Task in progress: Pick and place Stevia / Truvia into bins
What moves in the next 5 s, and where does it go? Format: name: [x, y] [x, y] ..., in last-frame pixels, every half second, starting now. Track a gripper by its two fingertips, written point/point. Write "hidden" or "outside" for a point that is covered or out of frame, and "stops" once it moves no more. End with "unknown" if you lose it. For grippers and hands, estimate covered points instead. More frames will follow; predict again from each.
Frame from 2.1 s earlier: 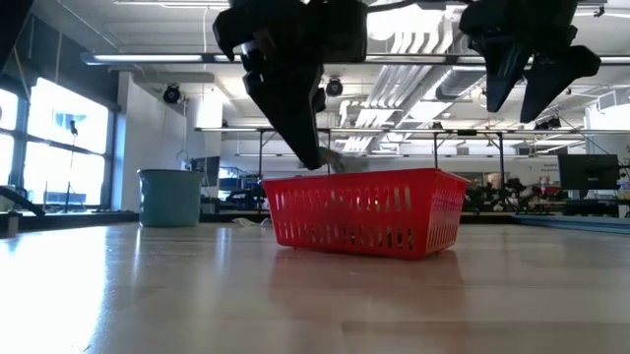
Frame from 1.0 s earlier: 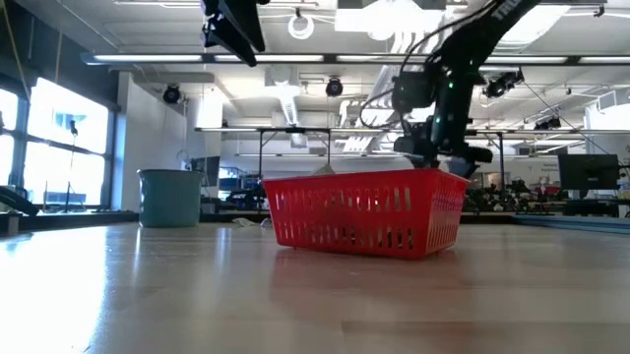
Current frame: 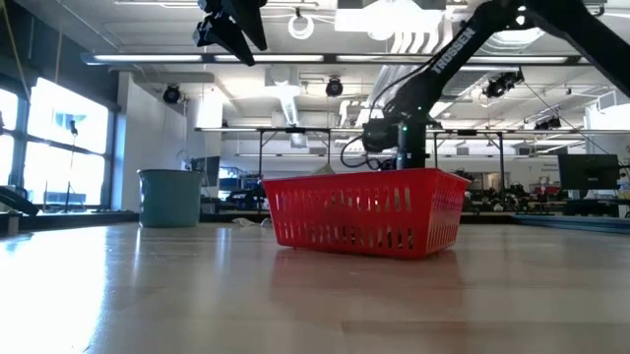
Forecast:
robot's left gripper: [252, 67]/[266, 50] [243, 71]/[256, 56] [243, 71]/[256, 57] [226, 82]/[235, 69] [212, 67]/[215, 55] [196, 81]/[196, 73] [215, 147]/[223, 144] [244, 171]/[253, 172] [240, 204]/[249, 206] [240, 215]/[248, 219] [240, 225]/[245, 226]
robot's right gripper: [401, 226]/[417, 224] [415, 228]/[429, 227] [417, 227]/[419, 227] [389, 162]/[390, 163] [385, 137]/[387, 141] [385, 129]/[404, 137] [411, 119]/[441, 123] [413, 135]/[433, 139] [419, 139]/[437, 144] stops

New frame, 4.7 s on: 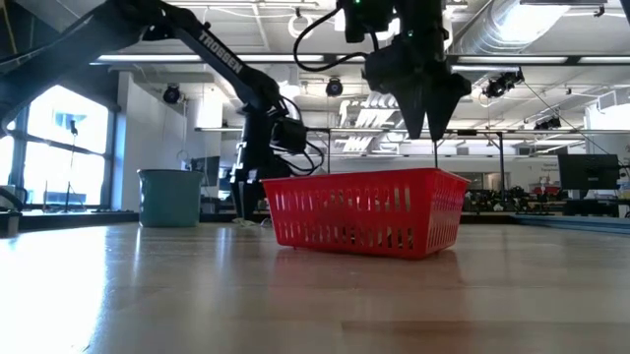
white sweetener packet: [245, 222] [245, 222] [264, 185] hidden hidden hidden hidden hidden hidden hidden hidden
robot's left gripper: [240, 216]/[247, 218] [240, 227]/[242, 227] [265, 187]/[265, 187] [325, 134]/[325, 133] [315, 152]/[314, 148] [288, 70]/[293, 56] [241, 36]/[246, 28] [227, 40]/[233, 34] [221, 37]/[228, 31] [214, 39]/[220, 35] [211, 33]/[216, 29]
robot's right gripper: [418, 139]/[438, 143] [419, 139]/[438, 142] [433, 105]/[452, 105] [482, 72]/[507, 75] [541, 91]/[563, 89] [452, 116]/[480, 119] [370, 188]/[394, 190] [355, 211]/[378, 210] [366, 223]/[382, 223] [373, 196]/[375, 196] [385, 124]/[385, 124]

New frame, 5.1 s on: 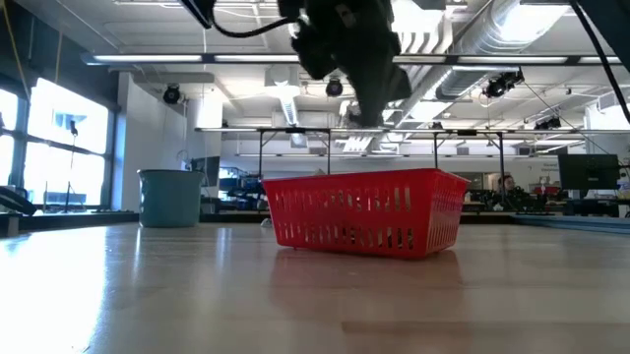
white sweetener packet: [269, 223] [269, 223] [269, 223] [269, 223] [269, 223] [269, 223] [269, 223] [269, 223] [269, 223] [273, 204] [283, 164]
robot's left gripper: [210, 30]/[214, 25] [175, 44]/[178, 40] [232, 126]/[237, 121] [248, 192]/[246, 195] [276, 191]/[271, 194] [268, 187]/[266, 194] [277, 194]/[268, 199] [278, 207]/[270, 212] [274, 220]/[264, 227] [272, 224]/[268, 227] [284, 169]/[283, 168]
robot's right gripper: [377, 125]/[378, 125] [378, 143]/[388, 147] [407, 97]/[428, 97] [450, 110]/[467, 108] [458, 119]/[471, 120] [445, 116]/[456, 117] [439, 119]/[449, 121] [436, 121]/[445, 123] stops

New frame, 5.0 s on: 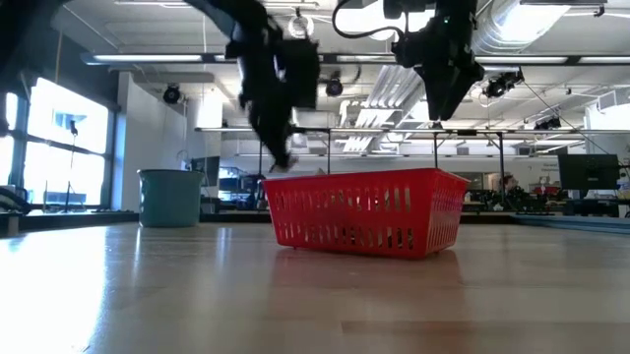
white sweetener packet: [283, 164] [311, 129] hidden hidden hidden hidden hidden hidden hidden hidden hidden
robot's left gripper: [284, 169]/[283, 168] [313, 134]/[310, 131] [308, 172]/[294, 169] [234, 133]/[230, 127] [178, 106]/[184, 95] [178, 99]/[184, 90] [177, 99]/[184, 90] [177, 99]/[184, 89] [174, 100]/[178, 90] [182, 102]/[184, 92] [214, 128]/[216, 119]
robot's right gripper: [434, 120]/[443, 122] [481, 105]/[489, 104] [499, 78]/[512, 80] [415, 129]/[417, 129] [394, 193]/[384, 188] [373, 215]/[366, 210] [367, 223]/[363, 218] [372, 219]/[372, 219] [373, 128]/[373, 128] [390, 125]/[395, 134] [383, 93]/[402, 119]

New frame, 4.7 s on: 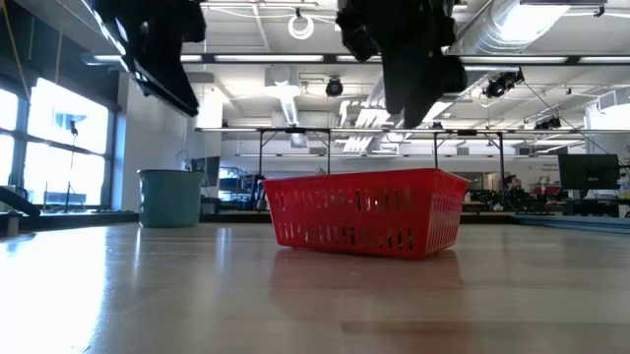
red plastic basket: [365, 212] [365, 212] [360, 212] [351, 212] stops
robot's left gripper: [197, 115]/[198, 106] [196, 128]/[198, 120] [166, 124]/[169, 116] [164, 125]/[167, 119] [184, 117]/[186, 108] [244, 174]/[253, 168] [275, 200]/[291, 198] [272, 228]/[285, 228] [271, 227]/[272, 227] [298, 141]/[298, 139] [297, 170]/[296, 164]
robot's right gripper: [394, 115]/[408, 131] [359, 141]/[367, 151] [316, 208]/[317, 208] [338, 171]/[338, 172] [371, 141]/[372, 142] [399, 104]/[409, 108] [413, 115]/[429, 116] [412, 117]/[427, 116] [410, 122]/[423, 120] [433, 121]/[441, 120] [499, 88]/[512, 88]

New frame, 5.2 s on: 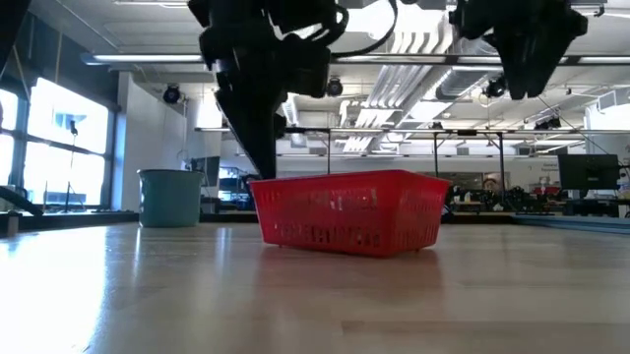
white sweetener packet: hidden hidden hidden hidden hidden hidden hidden [349, 142] [360, 123] [375, 168] hidden
robot's left gripper: [269, 182]/[266, 173] [239, 82]/[238, 68] [178, 67]/[185, 61] [182, 66]/[191, 63] [185, 67]/[195, 64] [186, 72]/[197, 70] [185, 73]/[195, 70] [185, 72]/[194, 71] [210, 82]/[215, 78] [201, 91]/[206, 88] [202, 91]/[207, 88]
robot's right gripper: [519, 99]/[533, 98] [424, 135]/[443, 141] [355, 191]/[376, 200] [338, 206]/[359, 219] [338, 215]/[356, 226] [328, 220]/[342, 229] [334, 224]/[335, 225] [346, 123]/[346, 123] [361, 111]/[362, 111] [372, 159]/[372, 159] [383, 180]/[392, 183]

